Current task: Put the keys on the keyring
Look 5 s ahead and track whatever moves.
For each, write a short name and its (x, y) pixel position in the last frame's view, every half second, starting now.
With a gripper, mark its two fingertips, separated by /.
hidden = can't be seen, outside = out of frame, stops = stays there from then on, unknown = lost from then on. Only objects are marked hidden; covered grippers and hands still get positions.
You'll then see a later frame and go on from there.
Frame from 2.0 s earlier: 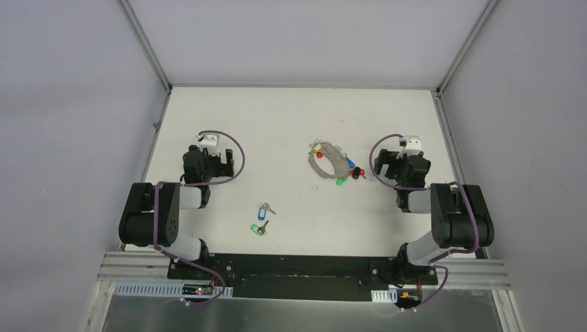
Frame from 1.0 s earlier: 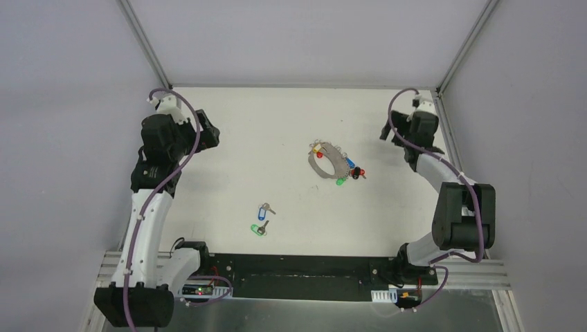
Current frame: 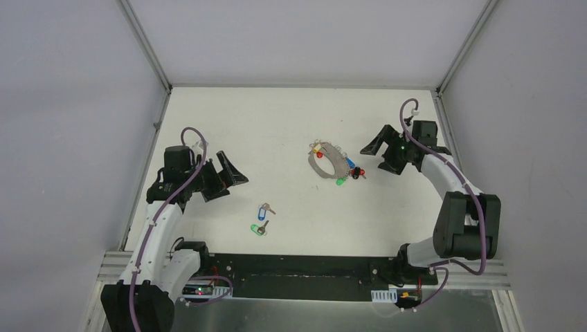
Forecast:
large metal keyring with tagged keys: (331, 161) (331, 161) (331, 161) (329, 186) (329, 188) (325, 189) (319, 192) (318, 193) (318, 193) (318, 195) (317, 204)
robot's left gripper: (230, 188)/(247, 177) (242, 187)/(256, 176) (246, 192)/(259, 180) (259, 198)/(273, 187) (270, 207)/(284, 197) (290, 207)/(306, 201) (296, 191)/(312, 187) (291, 189)/(310, 192) (292, 192)/(306, 195) (295, 198)/(303, 199) (297, 214)/(314, 217)
robot's right gripper: (362, 151)/(378, 164) (311, 154)/(333, 153) (309, 176)/(332, 171) (305, 201)/(326, 197) (328, 174)/(349, 175) (333, 191)/(349, 194) (332, 200)/(346, 201) (345, 189)/(361, 193) (352, 188)/(370, 192) (350, 188)/(373, 195) (343, 190)/(362, 196)

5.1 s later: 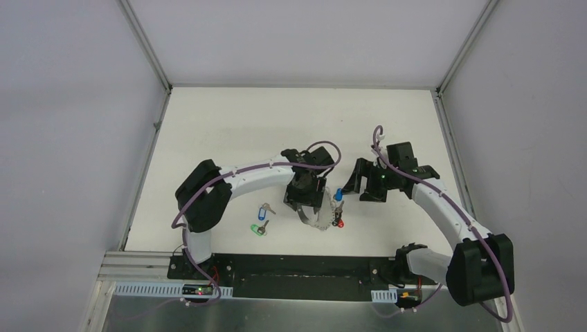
robot's left gripper: (299, 208)/(316, 211) (298, 182)/(313, 184) (307, 187)/(320, 189) (300, 203)/(312, 203) (288, 197)/(304, 198) (278, 197)/(295, 199) (276, 198)/(296, 198) (296, 188)/(313, 189) (313, 181)/(323, 182) (312, 188)/(319, 189) (315, 192)/(319, 193)
robot's right gripper: (342, 192)/(359, 198) (330, 211)/(342, 216) (324, 213)/(335, 221) (334, 205)/(344, 210) (336, 193)/(353, 196) (317, 192)/(332, 192) (313, 203)/(328, 203) (318, 185)/(334, 187) (345, 183)/(356, 190) (348, 189)/(359, 196) (348, 191)/(359, 197)

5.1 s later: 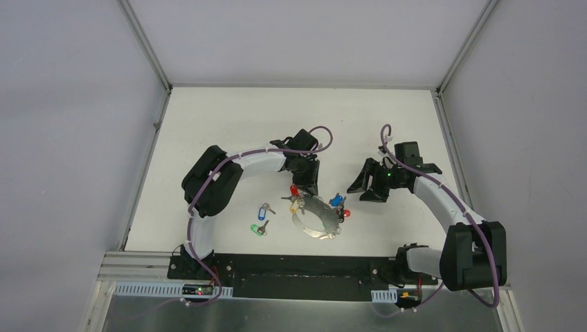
large metal keyring with tagged keys: (317, 215) (318, 216) (321, 204) (326, 186) (328, 186) (326, 190) (323, 192) (319, 196) (320, 197) (322, 198) (323, 200)
robot's left gripper: (317, 193)/(319, 193) (319, 193)/(319, 193) (324, 179)/(324, 179) (331, 171)/(331, 171) (335, 171)/(335, 171) (327, 175)/(327, 175) (323, 179)/(323, 179) (324, 182)/(324, 182) (324, 180)/(324, 180) (325, 184)/(325, 184) (326, 184)/(326, 184)
robot's right gripper: (348, 191)/(360, 197) (348, 191)/(361, 198) (348, 180)/(363, 186) (346, 173)/(359, 176) (348, 163)/(360, 162) (340, 178)/(346, 162) (329, 186)/(330, 174) (322, 186)/(322, 182) (325, 189)/(326, 180) (325, 189)/(327, 178) (325, 188)/(325, 183)

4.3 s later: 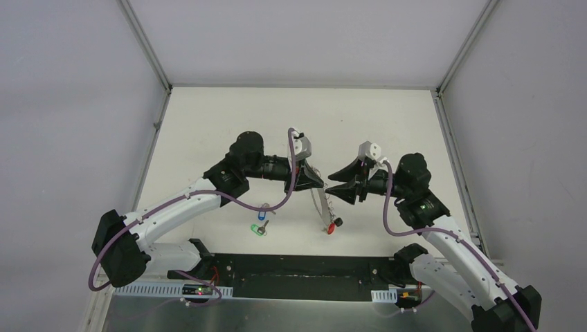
large metal keyring with tagged keys: (321, 197) (323, 199) (325, 201) (327, 204) (332, 210) (332, 213) (331, 215) stops
robot's left gripper: (325, 183)/(325, 183) (326, 184)/(326, 184) (327, 185)/(327, 185) (318, 175)/(320, 188) (323, 191)/(324, 206) (328, 193)/(330, 201) (332, 194)/(333, 201) (338, 195)/(339, 201) (343, 198)/(343, 202) (333, 199)/(334, 205) (334, 205)/(334, 208)
robot's right gripper: (325, 189)/(328, 177) (325, 188)/(326, 183) (324, 186)/(324, 186) (326, 191)/(326, 191) (332, 196)/(332, 196) (338, 201)/(338, 201) (341, 203)/(341, 203) (343, 204)/(343, 204) (347, 207)/(347, 207) (341, 205)/(341, 205) (339, 204)/(339, 204)

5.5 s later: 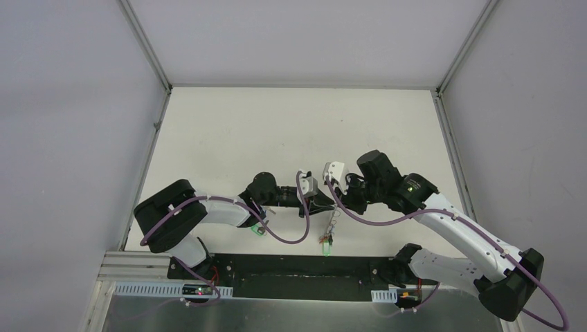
large metal keyring with tagged keys: (333, 218) (334, 218) (335, 218) (333, 214) (330, 207) (330, 206) (327, 204) (326, 204) (328, 203) (335, 208) (342, 215)
robot's left gripper: (335, 203)/(335, 206) (337, 200)/(337, 203) (339, 202)/(339, 204) (338, 201)/(338, 201) (335, 195)/(335, 195) (333, 193)/(333, 193) (329, 193)/(329, 193) (329, 194)/(329, 194) (322, 185)/(324, 197) (320, 190)/(322, 203) (336, 197)/(338, 208)
robot's right gripper: (339, 205)/(339, 205) (338, 205)/(338, 205) (340, 205)/(340, 205) (337, 207)/(339, 200) (335, 206)/(340, 194) (338, 198)/(343, 187) (330, 199)/(332, 194) (329, 196)/(329, 195) (331, 195)/(331, 195) (340, 197)/(340, 197) (349, 202)/(349, 202)

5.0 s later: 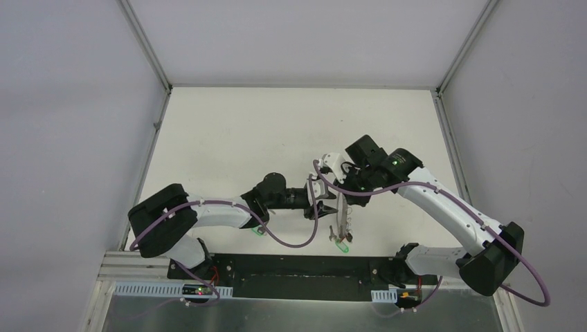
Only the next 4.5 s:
large metal keyring with tagged keys: (342, 216) (345, 214) (346, 211) (340, 214) (341, 215) (342, 216) (342, 217) (338, 214) (333, 204) (329, 199)
robot's left gripper: (338, 198)/(339, 209) (349, 204)/(355, 220) (343, 194)/(356, 210) (327, 194)/(335, 209) (339, 200)/(342, 211) (342, 201)/(344, 208) (343, 204)/(343, 204) (338, 201)/(338, 201) (332, 195)/(332, 195) (328, 190)/(328, 190)
robot's right gripper: (349, 202)/(349, 202) (348, 200)/(348, 200) (347, 198)/(347, 198) (347, 202)/(347, 202) (346, 205)/(346, 205) (346, 207)/(346, 207) (345, 207)/(345, 207) (340, 206)/(347, 192) (340, 195)/(344, 187) (335, 199)/(336, 192)

